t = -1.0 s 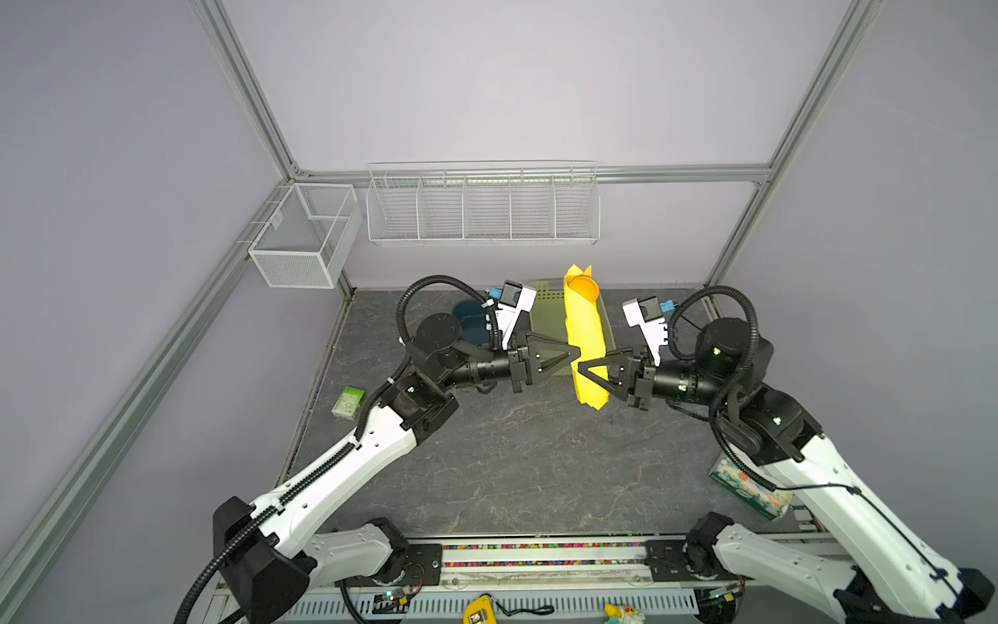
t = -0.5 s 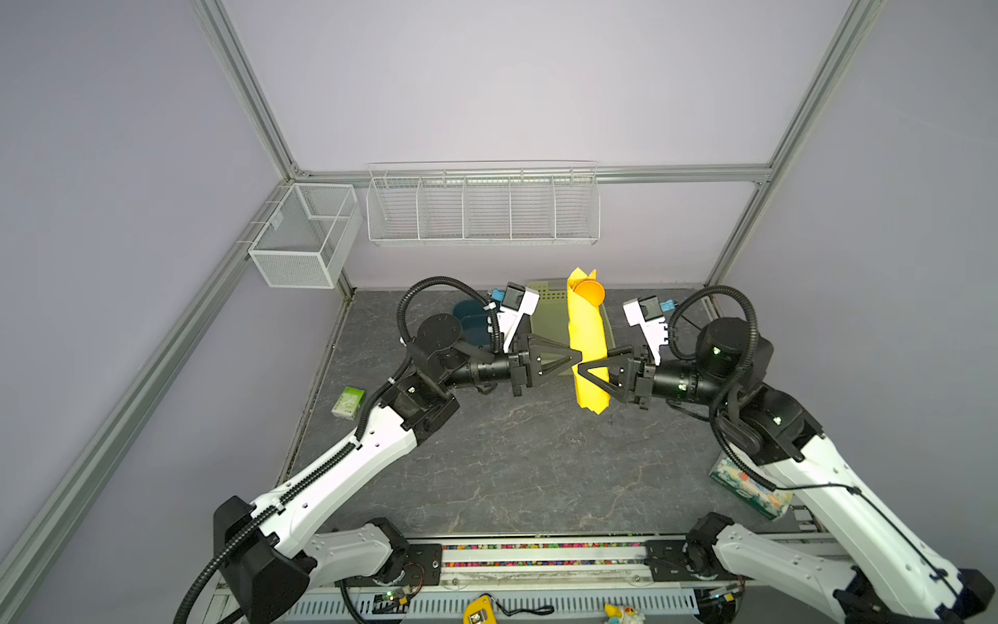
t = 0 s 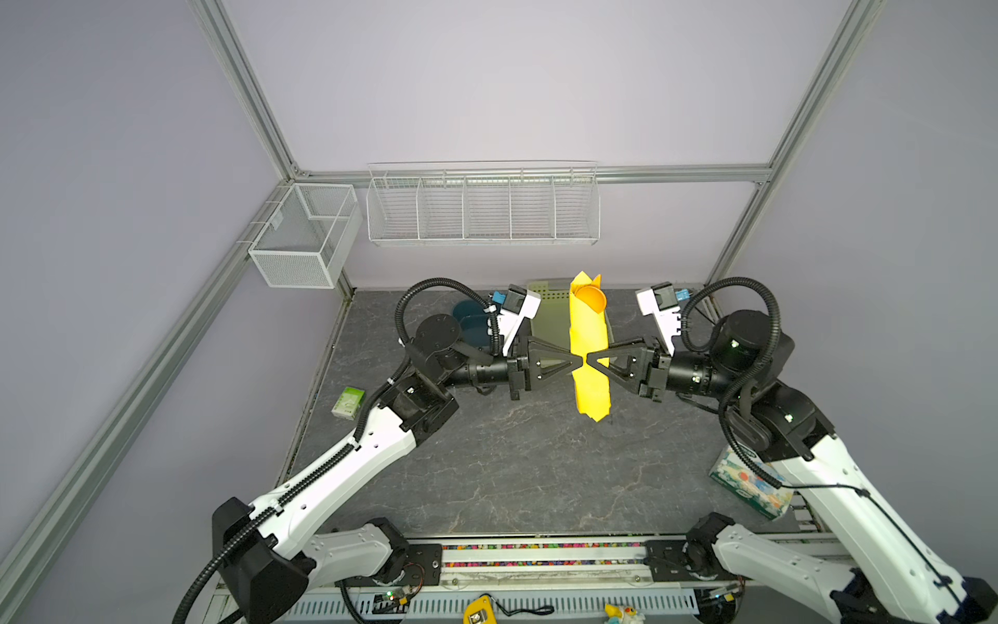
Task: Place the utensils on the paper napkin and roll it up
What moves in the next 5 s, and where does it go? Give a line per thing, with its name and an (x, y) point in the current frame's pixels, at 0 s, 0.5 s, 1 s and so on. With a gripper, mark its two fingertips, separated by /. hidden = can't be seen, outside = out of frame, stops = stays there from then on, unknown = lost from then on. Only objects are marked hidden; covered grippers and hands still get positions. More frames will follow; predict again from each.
yellow napkin roll with utensils: (589, 346) (589, 348) (588, 348) (586, 341) (582, 330) (562, 312) (549, 312) (545, 323) (545, 326) stops
left gripper: (583, 363)/(583, 359) (582, 368)/(582, 363) (582, 368)/(582, 363) (566, 359)/(566, 354) (540, 343)/(540, 339) (495, 339)/(495, 335) (489, 344)/(489, 339) (487, 347)/(487, 343) (485, 350)/(485, 345) stops
right gripper: (586, 356)/(586, 360) (586, 356)/(586, 360) (589, 361)/(589, 366) (588, 356)/(588, 361) (585, 344)/(585, 349) (563, 318)/(563, 322) (550, 315)/(550, 318) (546, 325)/(546, 328) (548, 327)/(552, 333) (551, 329)/(559, 338) (556, 328)/(569, 339)

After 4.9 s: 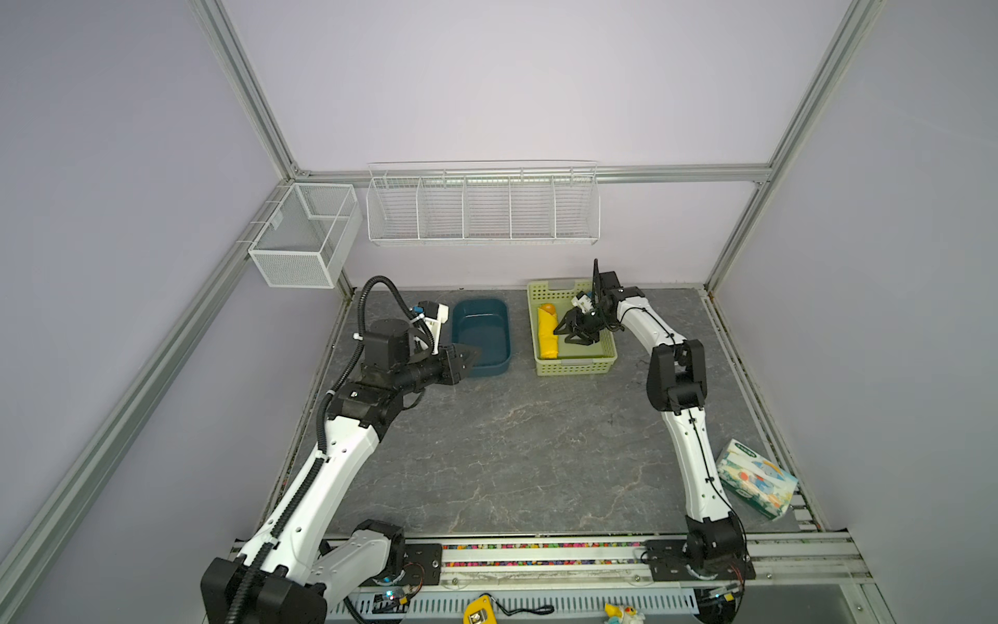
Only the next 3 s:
left gripper: (480, 354)/(480, 349) (476, 361)/(474, 353) (459, 366)/(455, 356) (443, 374)/(438, 361) (427, 383)/(423, 367) stops
right gripper: (554, 331)/(564, 342) (566, 319)/(590, 331) (614, 325)/(618, 340) (640, 344)/(637, 360) (652, 372)/(649, 389) stops

